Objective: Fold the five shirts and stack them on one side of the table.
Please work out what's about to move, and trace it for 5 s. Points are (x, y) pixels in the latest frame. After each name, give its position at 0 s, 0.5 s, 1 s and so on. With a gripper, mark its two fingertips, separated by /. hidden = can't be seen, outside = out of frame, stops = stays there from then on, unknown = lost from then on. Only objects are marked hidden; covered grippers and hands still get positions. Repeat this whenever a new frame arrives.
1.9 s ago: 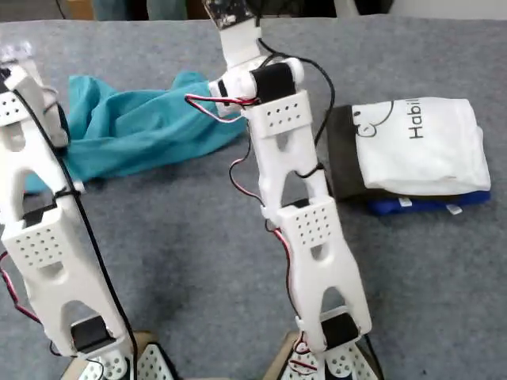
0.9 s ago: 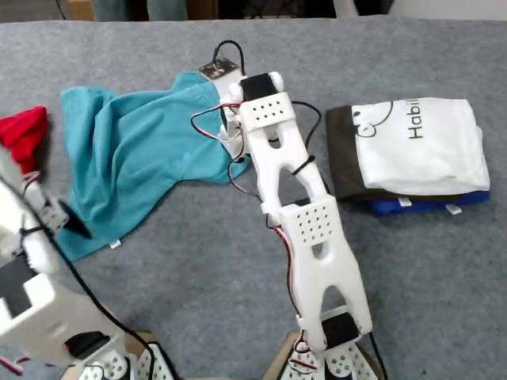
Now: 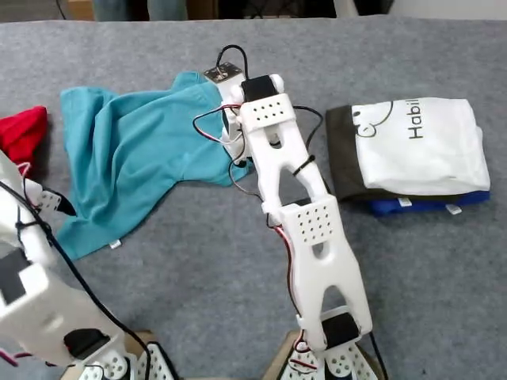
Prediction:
teal T-shirt: (138, 155) (138, 155) (137, 156) (127, 124) (141, 153) (155, 181) (164, 204) (158, 207) (162, 214) (170, 219) (178, 227)
left gripper: (77, 215)/(52, 236) (82, 231)/(59, 245) (70, 234)/(65, 239) (17, 157)/(13, 161) (23, 165)/(19, 169) (29, 173)/(25, 177) (36, 161)/(32, 166) (45, 133)/(42, 137) (48, 182)/(45, 187) (52, 210)/(49, 215) (64, 225)/(60, 229)
right gripper: (242, 165)/(247, 163) (242, 165)/(247, 163) (242, 165)/(247, 163) (241, 78)/(246, 76) (276, 67)/(284, 64) (311, 56)/(323, 51) (323, 50)/(337, 44) (240, 96)/(256, 89) (186, 159)/(200, 152) (196, 173)/(208, 167) (234, 174)/(248, 168)

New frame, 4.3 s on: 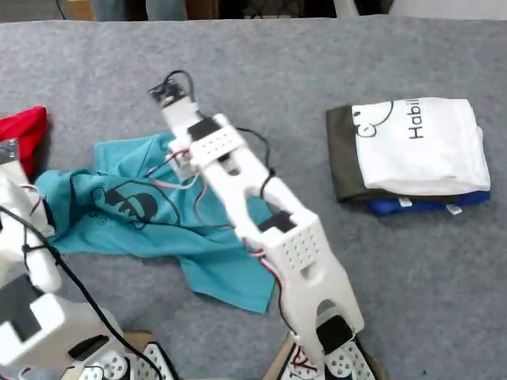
teal T-shirt: (166, 216) (175, 224) (183, 231) (192, 239) (192, 239) (192, 239) (192, 239) (192, 240) (190, 215) (189, 204) (189, 213)
left gripper: (48, 204)/(44, 209) (59, 219)/(56, 223) (71, 234)/(67, 237) (82, 249)/(78, 252) (82, 249)/(78, 252) (82, 249)/(78, 252) (82, 249)/(78, 252) (86, 251)/(82, 254) (76, 226)/(72, 230) (61, 209)/(57, 213) (48, 208)/(45, 213)
right gripper: (181, 173)/(192, 166) (219, 174)/(232, 168) (257, 175)/(272, 169) (295, 176)/(312, 171) (219, 165)/(236, 158) (204, 173)/(220, 165) (208, 181)/(214, 178) (207, 175)/(212, 172) (205, 111)/(210, 109) (222, 69)/(230, 66) (252, 65)/(263, 63)

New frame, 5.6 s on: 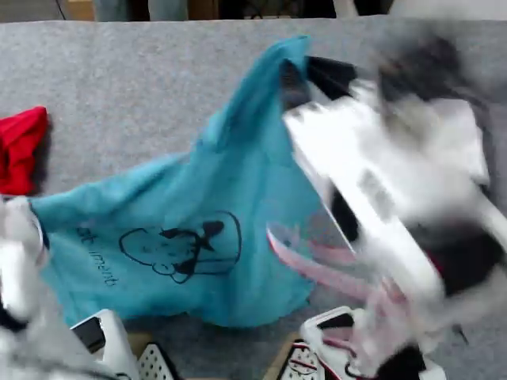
teal T-shirt: (189, 224) (174, 171) (166, 142) (169, 164) (169, 181) (166, 189) (165, 190) stops
left gripper: (33, 207)/(30, 212) (38, 127)/(35, 132) (52, 91)/(48, 96) (71, 131)/(67, 136) (67, 161)/(63, 165) (54, 177)/(50, 181) (57, 185)/(52, 189) (63, 195)/(53, 200) (45, 196)/(35, 200) (28, 197)/(17, 201) (35, 175)/(21, 181)
right gripper: (288, 60)/(304, 59) (244, 26)/(253, 23) (218, 7)/(224, 5) (225, 57)/(230, 55) (232, 130)/(237, 128) (238, 197)/(243, 194) (240, 244)/(245, 240) (239, 253)/(244, 248) (216, 260)/(225, 251) (193, 266)/(206, 254) (199, 231)/(215, 220)

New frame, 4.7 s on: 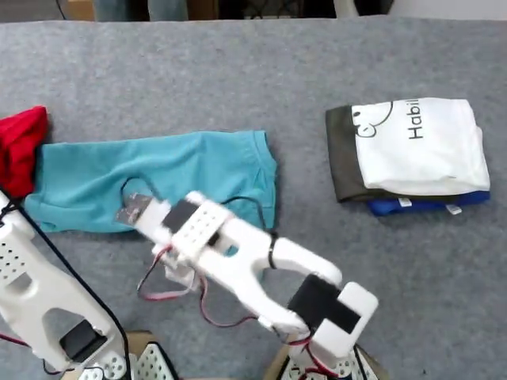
left gripper: (21, 198)/(9, 201) (44, 160)/(29, 167) (67, 123)/(48, 133) (51, 152)/(34, 160) (35, 181)/(21, 187) (32, 188)/(19, 194) (50, 165)/(35, 174) (56, 154)/(46, 161) (53, 158)/(48, 162) stops
right gripper: (184, 269)/(198, 255) (210, 206)/(226, 196) (236, 142)/(253, 138) (240, 135)/(258, 130) (243, 127)/(262, 123) (247, 130)/(265, 127) (250, 150)/(266, 146) (260, 173)/(273, 169) (266, 171)/(279, 167) (241, 208)/(255, 200) (212, 266)/(226, 253)

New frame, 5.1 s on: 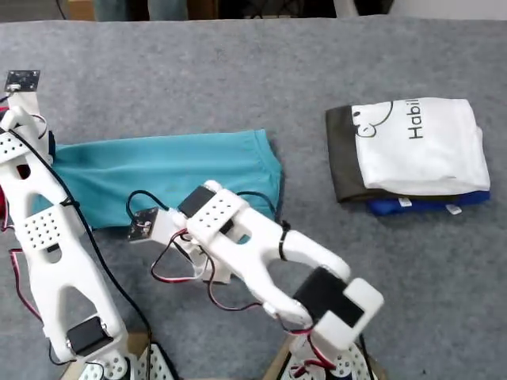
teal T-shirt: (166, 192) (166, 191) (160, 183) (156, 178) (154, 175) stops
left gripper: (53, 159)/(49, 163) (53, 159)/(49, 163) (53, 159)/(49, 163) (53, 159)/(49, 163) (53, 159)/(49, 163) (53, 159)/(49, 163) (53, 159)/(49, 163) (53, 159)/(49, 163) (52, 158)/(46, 162) (50, 159)/(32, 166) (54, 182)/(30, 188)
right gripper: (208, 275)/(222, 261) (212, 268)/(217, 263) (212, 227)/(217, 223) (211, 192)/(216, 189) (205, 174)/(211, 170) (201, 172)/(209, 167) (190, 170)/(201, 164) (179, 169)/(192, 162) (180, 155)/(194, 147) (210, 138)/(226, 130) (222, 158)/(237, 150)

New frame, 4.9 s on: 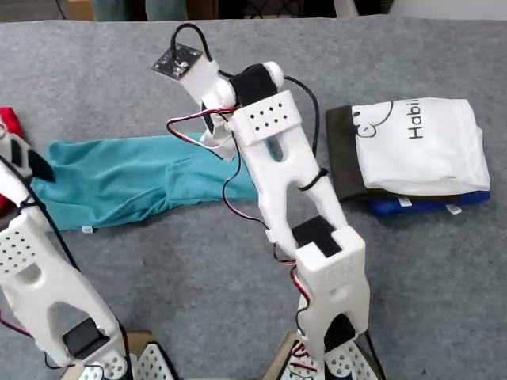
teal T-shirt: (153, 177) (148, 177) (149, 177) (175, 173) (196, 170) (205, 170) (205, 172) (208, 171) (210, 172) stops
left gripper: (55, 181)/(29, 188) (50, 183)/(36, 188) (54, 176)/(50, 180) (129, 156)/(125, 160) (211, 154)/(207, 156) (242, 161)/(238, 162) (260, 155)/(242, 158) (157, 135)/(141, 137) (119, 146)/(103, 149) (104, 160)/(88, 164) (116, 155)/(100, 159)
right gripper: (220, 158)/(236, 150) (228, 156)/(243, 148) (246, 143)/(261, 136) (319, 112)/(335, 108) (363, 111)/(379, 111) (363, 111)/(379, 111) (363, 111)/(379, 111) (295, 127)/(311, 123) (272, 169)/(286, 163) (257, 198)/(270, 192) (231, 160)/(246, 154)

